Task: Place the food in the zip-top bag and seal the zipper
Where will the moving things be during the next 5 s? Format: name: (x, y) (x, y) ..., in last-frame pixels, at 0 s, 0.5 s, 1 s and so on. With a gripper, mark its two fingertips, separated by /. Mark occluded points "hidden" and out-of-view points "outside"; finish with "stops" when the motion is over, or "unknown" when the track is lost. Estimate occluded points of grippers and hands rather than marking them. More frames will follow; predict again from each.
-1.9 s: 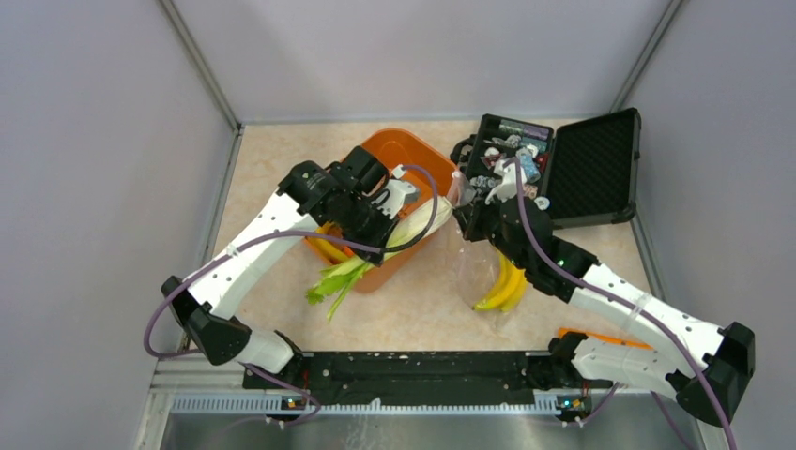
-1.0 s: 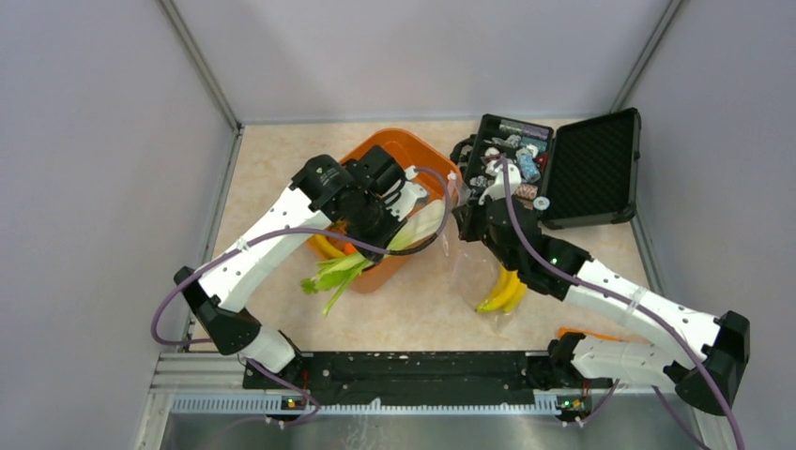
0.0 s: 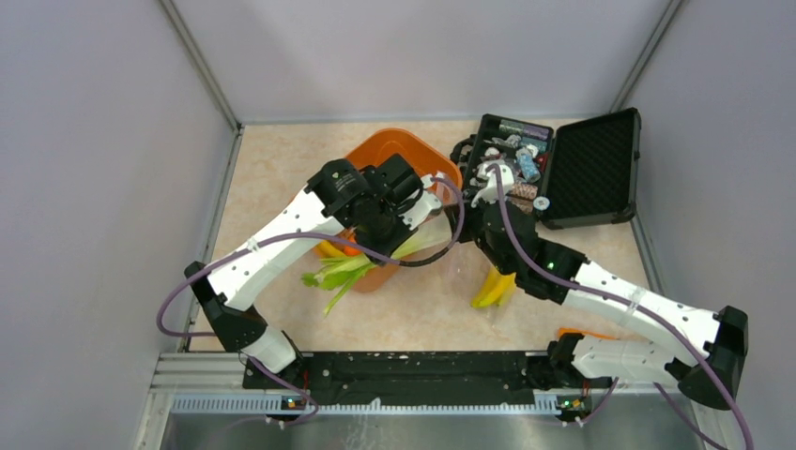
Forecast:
celery stalk: (396, 249) (403, 244) (425, 231) (432, 235) (445, 248) (450, 254) (447, 251) (442, 246) (445, 231) (455, 228) (462, 227)
clear zip-top bag: (480, 251) (473, 249) (463, 236) (465, 234) (466, 235) (467, 237) (467, 237) (465, 236) (465, 234) (469, 233) (473, 232)
bunch of yellow bananas: (499, 283) (490, 280) (480, 261) (480, 257) (486, 259) stops
robot's left gripper: (381, 260)/(384, 263) (391, 254)/(394, 256) (419, 248)/(422, 248) (428, 240)/(437, 240) (414, 232)/(433, 236) (392, 250)/(415, 263) (408, 263)/(411, 264) (411, 252)/(411, 252) (411, 229)/(411, 229) (429, 227)/(429, 227) (438, 220)/(438, 220)
robot's right gripper: (446, 206)/(446, 206) (439, 215)/(439, 215) (441, 220)/(441, 220) (436, 222)/(436, 222) (447, 218)/(447, 218) (438, 221)/(438, 221) (438, 223)/(438, 223) (439, 222)/(439, 222) (437, 219)/(437, 219) stops

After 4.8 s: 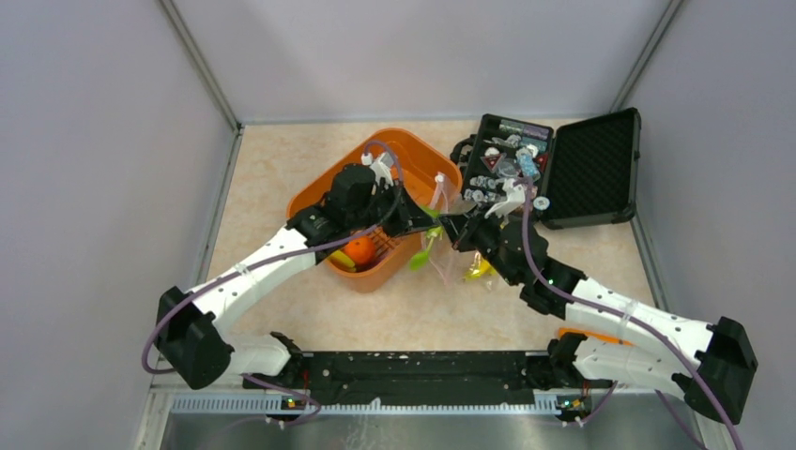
celery stalk: (461, 227) (464, 225) (469, 226) (473, 226) (478, 233) (476, 241) (473, 244) (471, 244) (470, 244) (470, 243) (465, 229)
robot's left gripper: (436, 222)/(436, 222) (440, 217)/(440, 217) (448, 224)/(448, 224) (454, 234)/(454, 234) (453, 246)/(453, 246) (436, 258)/(454, 265) (420, 236)/(444, 247) (408, 239)/(432, 250) (414, 254)/(431, 262) (423, 257)/(437, 260) (435, 249)/(435, 249)
robot's right gripper: (439, 216)/(439, 216) (443, 214)/(443, 214) (438, 219)/(438, 219) (438, 216)/(438, 216) (451, 207)/(451, 207) (454, 207)/(454, 207) (457, 205)/(457, 205) (457, 205)/(457, 205) (455, 206)/(455, 206) (454, 206)/(454, 206) (463, 203)/(463, 203)

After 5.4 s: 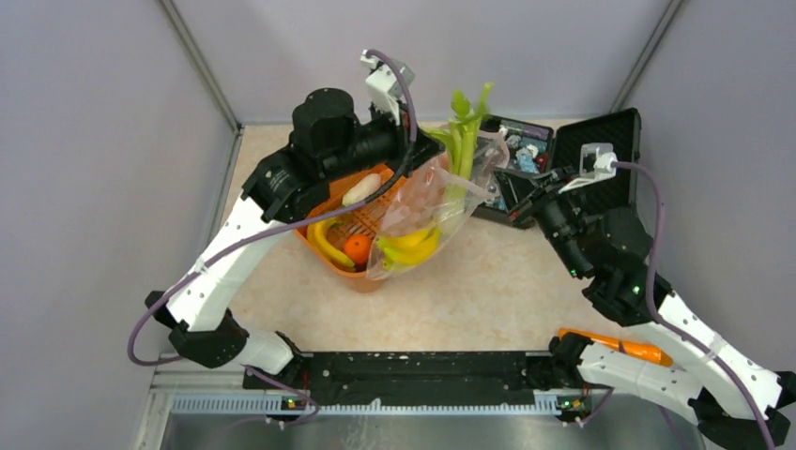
celery stalk: (455, 172) (470, 213) (464, 247) (459, 255) (454, 262) stops
clear zip-top bag: (435, 209) (473, 219) (483, 239) (479, 246) (475, 251) stops
bunch of yellow bananas: (409, 245) (473, 258) (496, 273) stops
robot's left gripper: (445, 147)/(445, 147) (452, 204)/(452, 204) (423, 218)/(446, 229) (404, 187)/(424, 213) (439, 234)/(451, 258) (420, 223)/(438, 251) (439, 231)/(450, 261) (428, 238)/(441, 264) (421, 252)/(433, 275) stops
robot's right gripper: (493, 168)/(493, 168) (507, 185)/(507, 185) (481, 215)/(481, 215) (467, 212)/(467, 212) (465, 214)/(465, 214) (466, 212)/(466, 212) (461, 212)/(461, 212) stops

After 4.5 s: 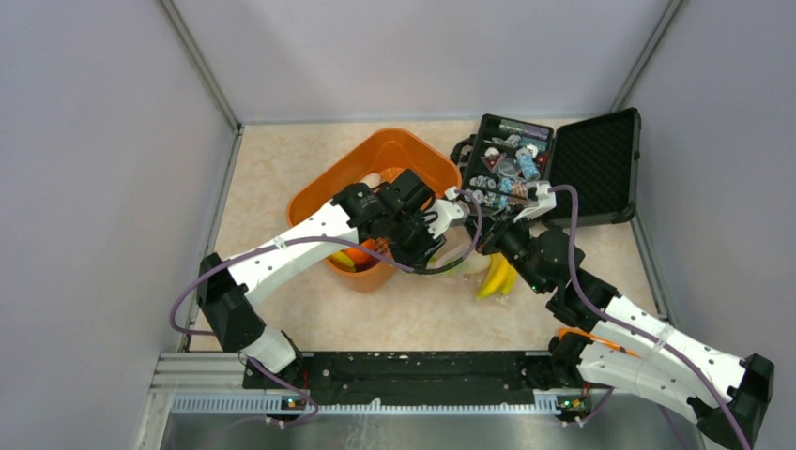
celery stalk: (456, 262) (455, 262) (453, 261) (451, 261) (451, 261) (453, 253) (455, 238) (458, 223) (469, 234) (477, 242) (487, 259)
robot's left gripper: (418, 263)/(423, 272) (418, 257)/(427, 273) (417, 256)/(423, 266) (417, 265)/(421, 272) (416, 267)/(418, 269) (418, 251)/(418, 251) (410, 225)/(410, 225) (425, 214)/(425, 214) (452, 227)/(452, 227) (463, 249)/(463, 249) (467, 276)/(467, 276)

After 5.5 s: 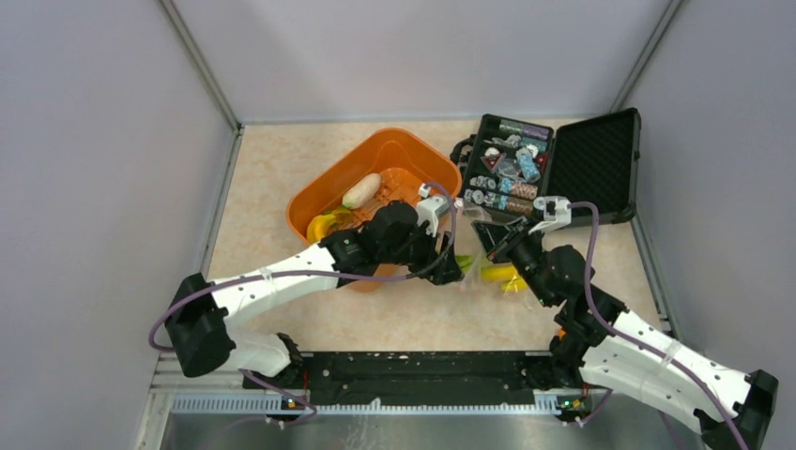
celery stalk: (486, 262) (482, 264) (480, 266) (484, 266) (488, 265) (488, 264) (486, 264) (480, 265) (487, 264) (486, 262) (476, 247)
robot's left gripper: (445, 266)/(463, 277) (423, 242)/(449, 261) (421, 250)/(445, 265) (452, 251)/(468, 270) (442, 255)/(460, 275) (444, 253)/(460, 270) (443, 263)/(459, 282) (433, 231)/(453, 254) (446, 250)/(462, 271) (442, 262)/(455, 281) (447, 273)/(447, 273)

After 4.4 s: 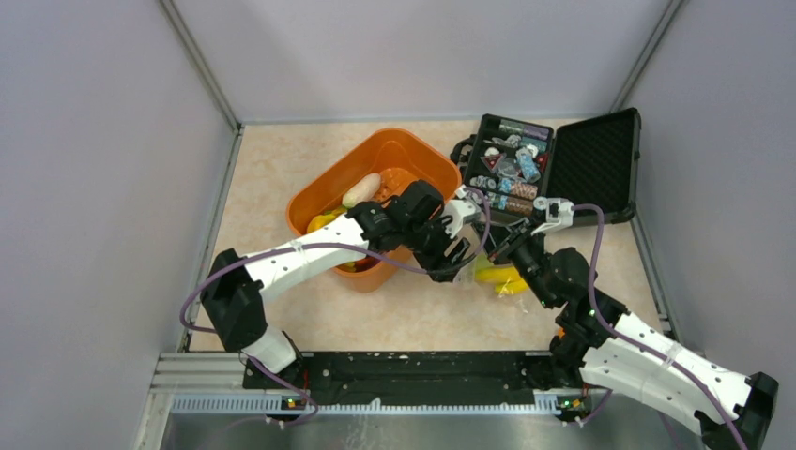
celery stalk: (488, 265) (478, 250) (463, 230) (429, 206) (407, 215) (394, 224) (397, 228) (396, 226) (396, 224) (400, 224) (407, 227)
clear zip-top bag: (494, 256) (492, 255) (489, 252) (488, 244) (493, 242) stops
robot's left gripper: (445, 261)/(458, 280) (447, 276)/(448, 277) (422, 214)/(422, 214) (368, 191)/(368, 191) (350, 178)/(350, 178) (382, 223)/(403, 236) (354, 165)/(385, 173) (354, 184)/(383, 191) (348, 185)/(374, 192) (354, 188)/(369, 193) (364, 193)/(369, 195)
robot's right gripper: (476, 220)/(476, 220) (477, 221)/(477, 221) (486, 220)/(486, 220) (498, 220)/(498, 220) (500, 218)/(500, 218) (509, 210)/(509, 210) (505, 208)/(505, 208) (498, 206)/(498, 206) (493, 207)/(493, 207) (493, 206)/(493, 206) (500, 205)/(500, 205)

